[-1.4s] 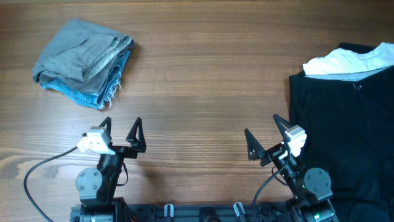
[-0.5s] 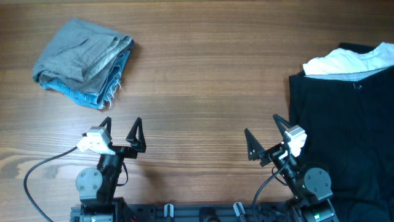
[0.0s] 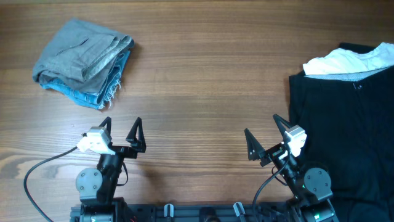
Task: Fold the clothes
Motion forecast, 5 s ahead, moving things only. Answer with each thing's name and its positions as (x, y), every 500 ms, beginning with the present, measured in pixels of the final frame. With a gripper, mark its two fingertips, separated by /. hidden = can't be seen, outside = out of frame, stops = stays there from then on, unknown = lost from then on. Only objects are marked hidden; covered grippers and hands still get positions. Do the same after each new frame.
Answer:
black shorts: (347, 142) (347, 142) (347, 142) (347, 142) (347, 142) (311, 121) (270, 110) (233, 113) (214, 111) (194, 109) (192, 106)
robot's left gripper: (111, 118)/(139, 119) (114, 117)/(141, 119) (106, 110)/(134, 101) (110, 109)/(138, 97) (110, 109)/(138, 97) (110, 109)/(138, 97) (107, 106)/(136, 95) (163, 72)/(187, 74) (175, 88)/(175, 89) (119, 83)/(130, 78) (127, 90)/(150, 85)
robot's right gripper: (246, 130)/(274, 116) (246, 130)/(272, 116) (251, 116)/(283, 111) (286, 71)/(311, 82) (293, 93)/(298, 95) (338, 58)/(338, 58) (154, 95)/(178, 78) (248, 49)/(281, 50) (249, 66)/(282, 68) (249, 83)/(263, 86) (261, 82)/(261, 82)

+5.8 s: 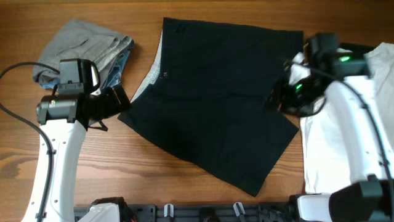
black shorts: (220, 99) (220, 98) (220, 96) (218, 91) (205, 89) (201, 82) (206, 76) (204, 77) (212, 80) (220, 82) (220, 82)
robot's left gripper: (97, 113)/(127, 100) (101, 118)/(130, 105) (103, 119)/(132, 106) (121, 129)/(137, 119) (115, 138)/(115, 138) (117, 77)/(117, 77) (121, 52)/(129, 47) (119, 104)/(144, 92) (129, 108)/(155, 99) (143, 108)/(169, 101) (144, 106)/(171, 100)
robot's right gripper: (268, 104)/(281, 109) (244, 189)/(260, 194) (248, 185)/(248, 185) (246, 159)/(246, 159) (258, 134)/(259, 134) (261, 63)/(262, 63) (265, 40)/(278, 48) (267, 84)/(289, 89) (283, 103)/(283, 103) (279, 54)/(298, 59) (269, 53)/(269, 53)

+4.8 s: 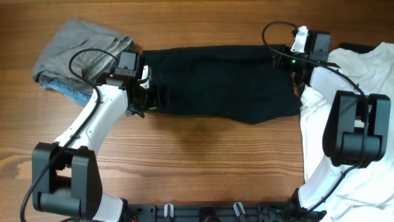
black shorts: (220, 82) (221, 81) (221, 80) (215, 86) (205, 98) (194, 96) (189, 95) (199, 99) (204, 102) stops
robot's left gripper: (144, 107)/(171, 101) (144, 104)/(171, 98) (141, 97)/(168, 91) (150, 100)/(158, 99) (128, 113)/(146, 107) (170, 86)/(170, 86) (150, 67)/(159, 65) (154, 75)/(169, 74) (174, 72)/(193, 75) (197, 81)/(197, 81) (164, 63)/(186, 66)
robot's right gripper: (271, 53)/(282, 56) (284, 24)/(285, 24) (265, 82)/(282, 89) (273, 116)/(274, 116) (276, 100)/(278, 101) (252, 125)/(254, 125) (259, 121)/(267, 123) (254, 109)/(264, 110) (272, 119)/(287, 123) (240, 128)/(258, 131) (249, 135)/(261, 138)

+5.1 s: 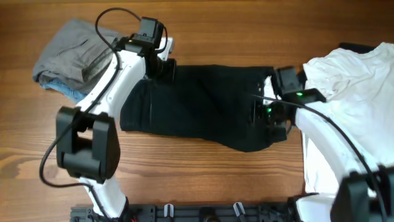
black shorts: (204, 105) (216, 109) (223, 112) (223, 119) (207, 125) (191, 119) (208, 120) (215, 120) (217, 121) stops
robot's left gripper: (165, 75)/(177, 76) (144, 116)/(155, 112) (121, 107)/(147, 99) (163, 110)/(181, 109) (141, 91)/(141, 91) (131, 93)/(132, 93) (211, 104)/(211, 104) (207, 105)/(207, 105) (227, 111)/(239, 114) (200, 94)/(201, 94) (187, 132)/(191, 132)
robot's right gripper: (248, 120)/(259, 122) (264, 112)/(265, 112) (248, 104)/(254, 105) (244, 118)/(249, 119) (253, 99)/(260, 100) (255, 98)/(262, 99) (259, 96)/(264, 97) (260, 102)/(260, 102) (260, 101)/(260, 102) (258, 87)/(263, 88) (269, 120)/(271, 121)

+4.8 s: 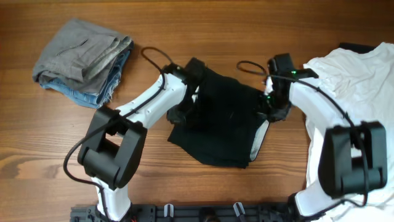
black shorts: (219, 120) (219, 120) (209, 112) (214, 109) (220, 106) (225, 103) (179, 78) (133, 53) (86, 28) (81, 37) (78, 43)
robot's left gripper: (190, 126)/(192, 126) (197, 127)/(200, 127) (168, 86)/(175, 81) (172, 137)/(200, 130) (189, 128)/(202, 119) (206, 112)/(217, 105) (170, 74)/(171, 74) outside (81, 20)/(82, 17) (64, 98)/(71, 75) (81, 118)/(122, 122)
robot's right gripper: (258, 116)/(259, 116) (263, 101)/(266, 102) (244, 97)/(249, 97) (244, 103)/(252, 103) (237, 98)/(245, 99) (235, 109)/(241, 109) (249, 85)/(256, 85) (251, 92)/(258, 93) (252, 101)/(259, 102) (252, 101)/(259, 101) (272, 122)/(307, 108)

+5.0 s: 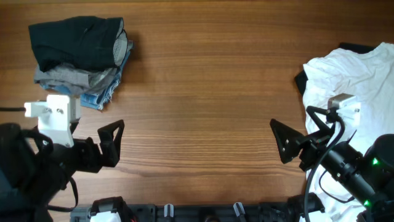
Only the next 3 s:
robot's left gripper: (81, 118)/(122, 122) (78, 117)/(120, 121) (78, 118)/(120, 122) (78, 118)/(120, 122) (75, 113)/(119, 118) (113, 116)/(146, 128) (121, 117)/(152, 127)
robot's right gripper: (272, 122)/(307, 108) (281, 115)/(306, 125) (268, 122)/(298, 115) (262, 119)/(290, 114) stops

